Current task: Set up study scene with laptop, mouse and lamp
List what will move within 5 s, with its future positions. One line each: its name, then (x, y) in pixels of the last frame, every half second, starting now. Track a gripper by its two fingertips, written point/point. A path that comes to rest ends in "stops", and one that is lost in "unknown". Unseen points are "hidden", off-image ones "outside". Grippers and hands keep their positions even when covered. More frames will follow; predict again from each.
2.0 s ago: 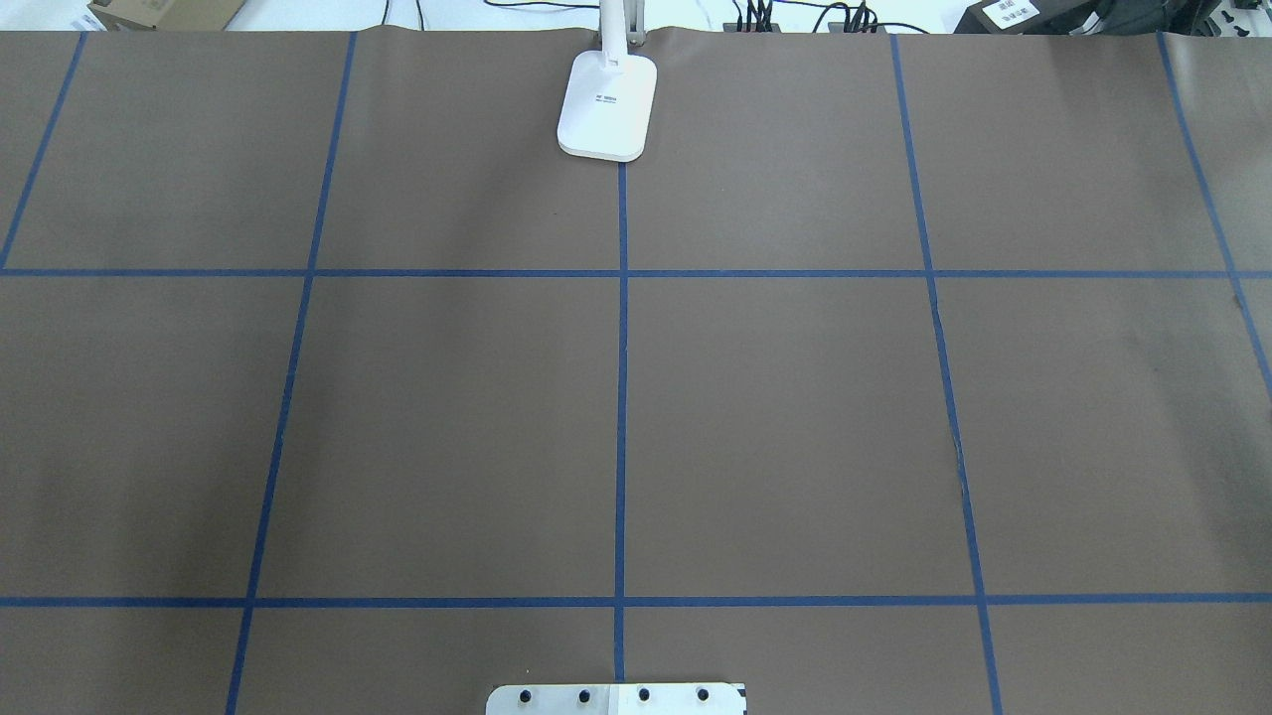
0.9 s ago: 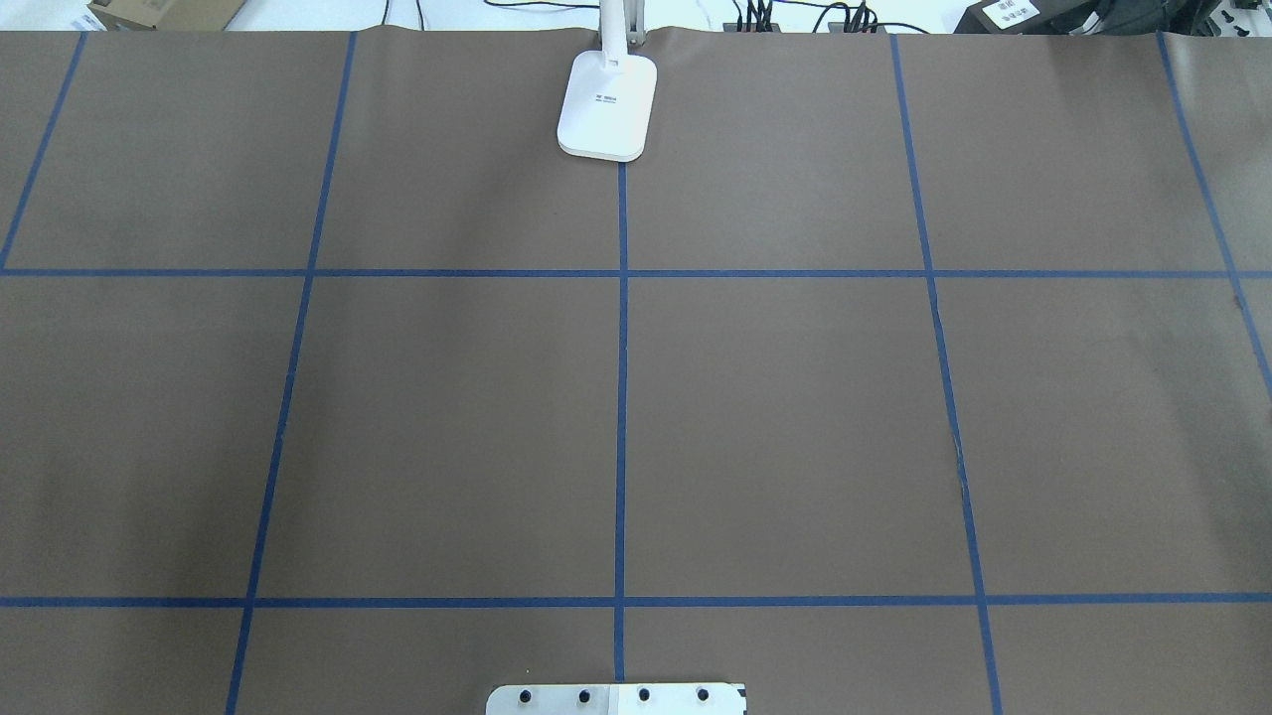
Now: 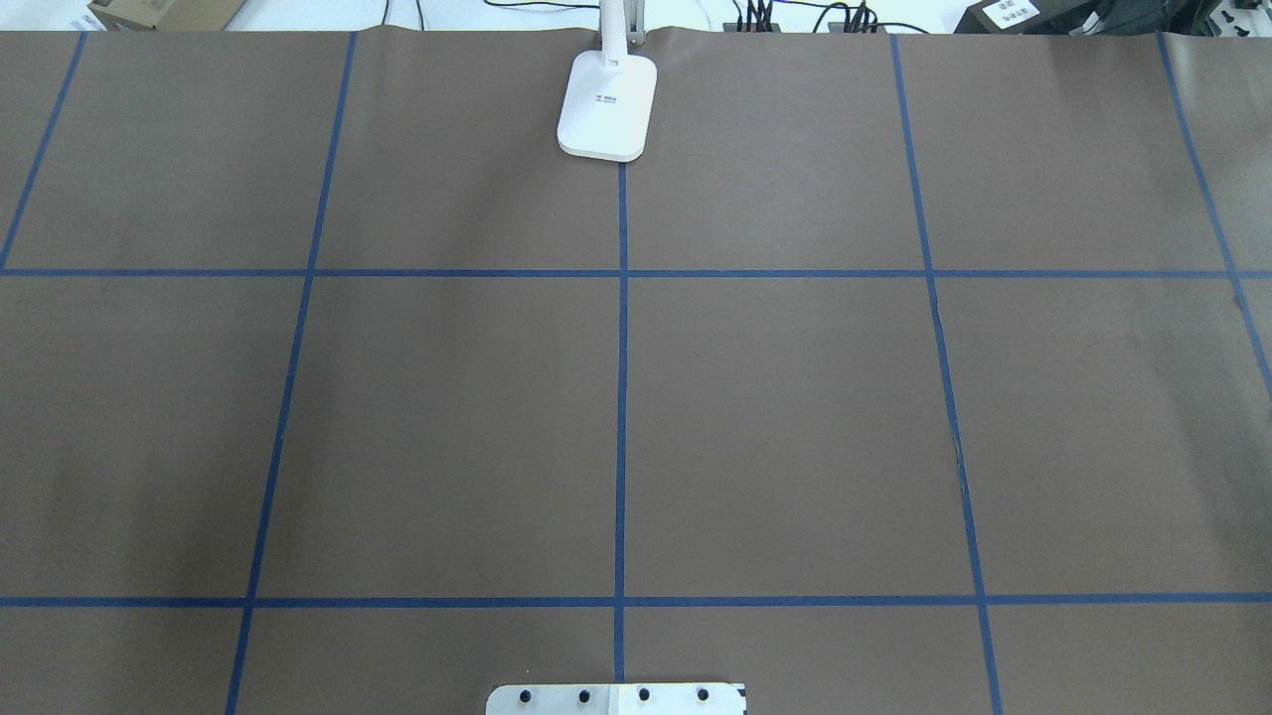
robot's right gripper: outside outside outside outside outside outside outside (1270, 328)/outside (1265, 330)/outside stops

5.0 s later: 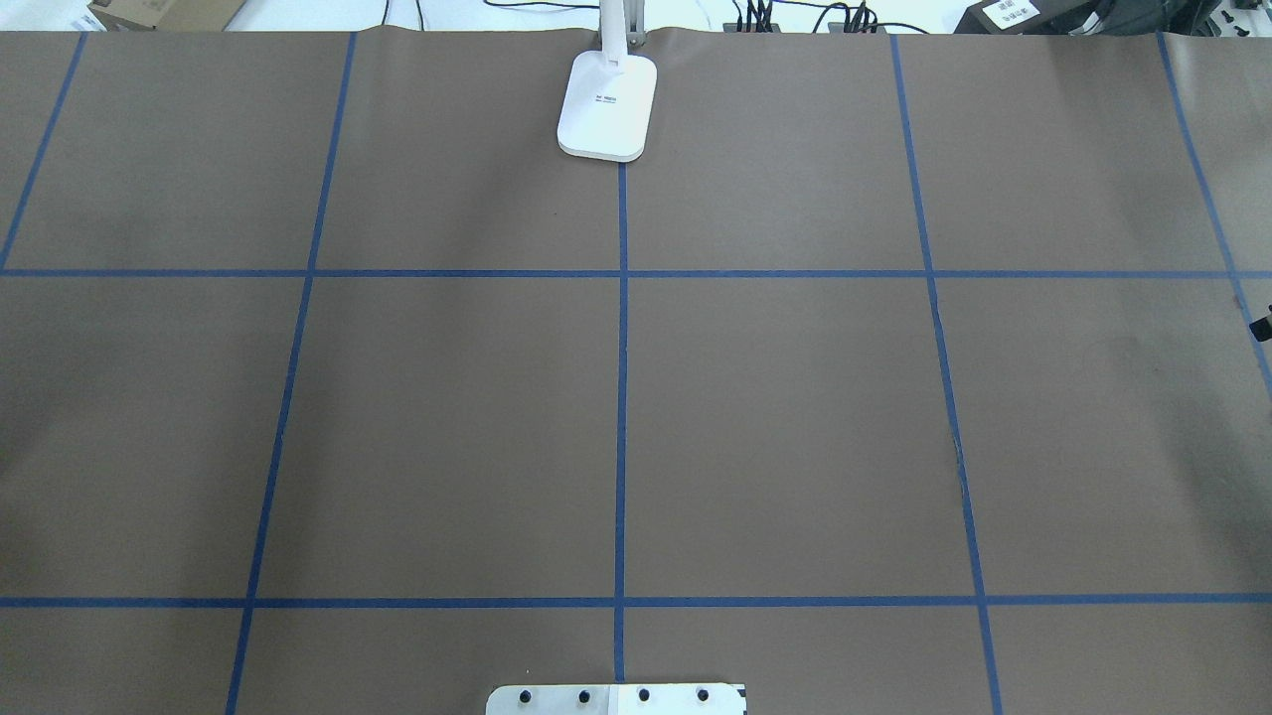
gray open laptop: hidden (55, 370) (259, 318) (432, 334) (518, 323) (591, 309) (583, 276) (575, 251) (569, 245) (562, 238) (557, 232)
robot's left gripper: outside outside (223, 187)/(225, 183) (440, 224)/(442, 220) (573, 212)/(574, 207) (605, 179)/(606, 175) (592, 151)/(593, 147) (582, 134)/(582, 130) (573, 129)/(573, 125) (561, 130)/(562, 123) (541, 145)/(547, 95)

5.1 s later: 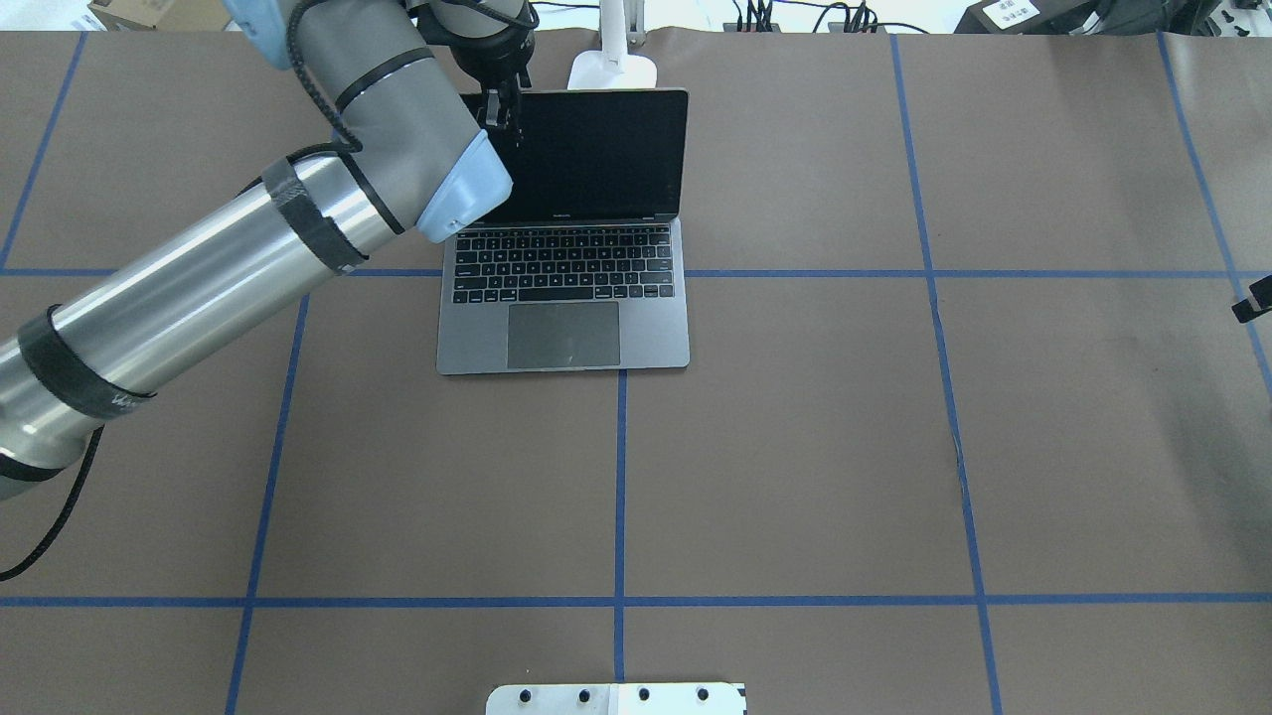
robot's left gripper: (532, 151)/(539, 93) (474, 196)/(484, 132) (370, 273)/(403, 204) (191, 363)/(268, 306) outside/(88, 373) outside outside outside outside outside outside
robot's right gripper: (1241, 311)/outside (1241, 310)/outside (1236, 302)/outside (1241, 307)/outside outside outside outside outside outside outside outside

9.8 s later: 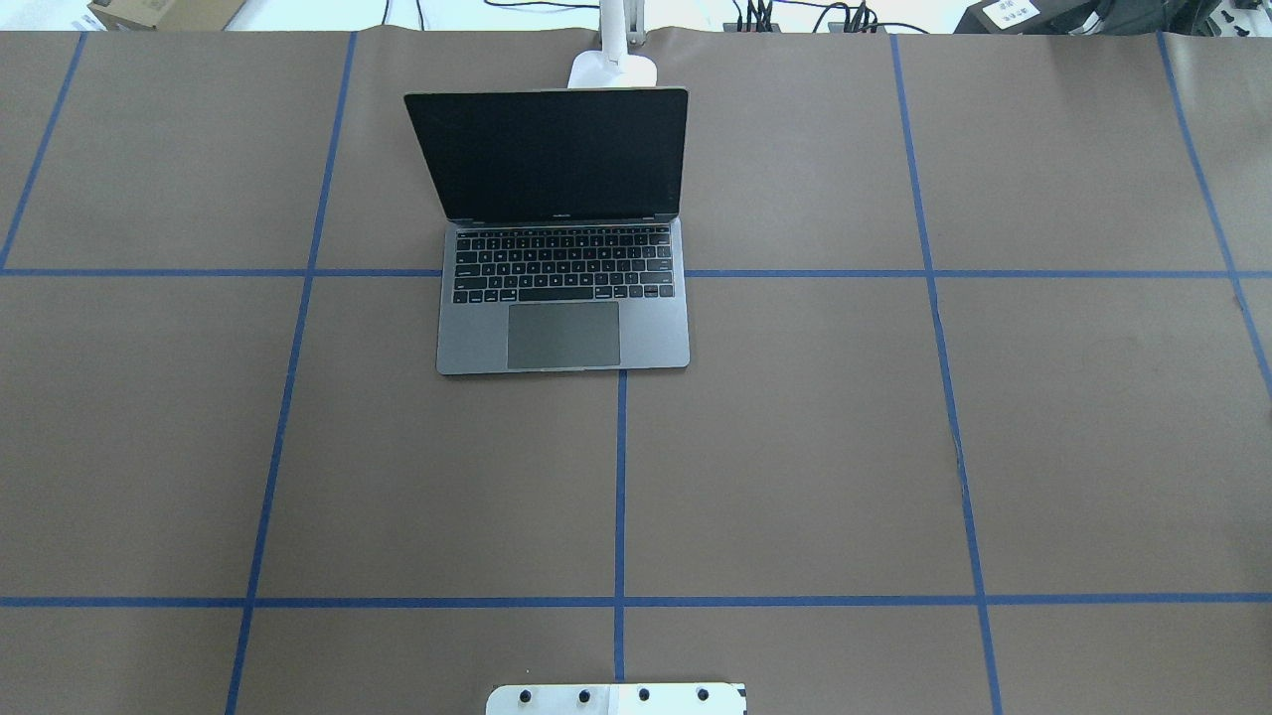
black mouse pad: hidden hidden hidden hidden hidden (1178, 356) (1017, 335) (938, 321) (887, 303) (845, 315) (806, 311)
robot's right gripper: outside outside outside outside outside (1171, 314)/(1171, 314) (1013, 289)/(1013, 289) (928, 264)/(928, 264) (864, 247)/(864, 247) (813, 258)/(813, 258) (782, 249)/(782, 250)

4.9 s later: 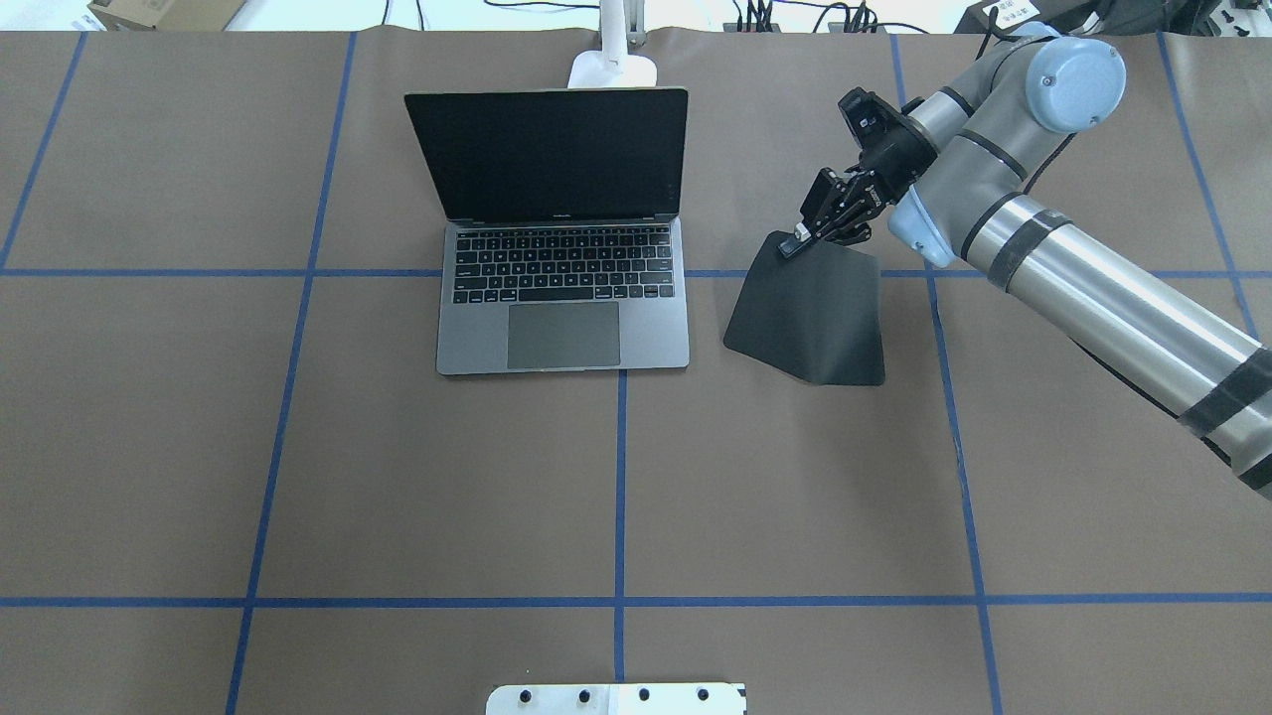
robot's right gripper: (789, 251)/(789, 252) (764, 231)/(772, 243) (735, 176)/(759, 219) (712, 147)/(736, 197) (778, 183)/(805, 228) (890, 241)/(927, 281) (1040, 272)/(1094, 291) (1183, 262)/(1238, 256) (1223, 223)/outside (1218, 216)/outside (1210, 215)/(1269, 207)

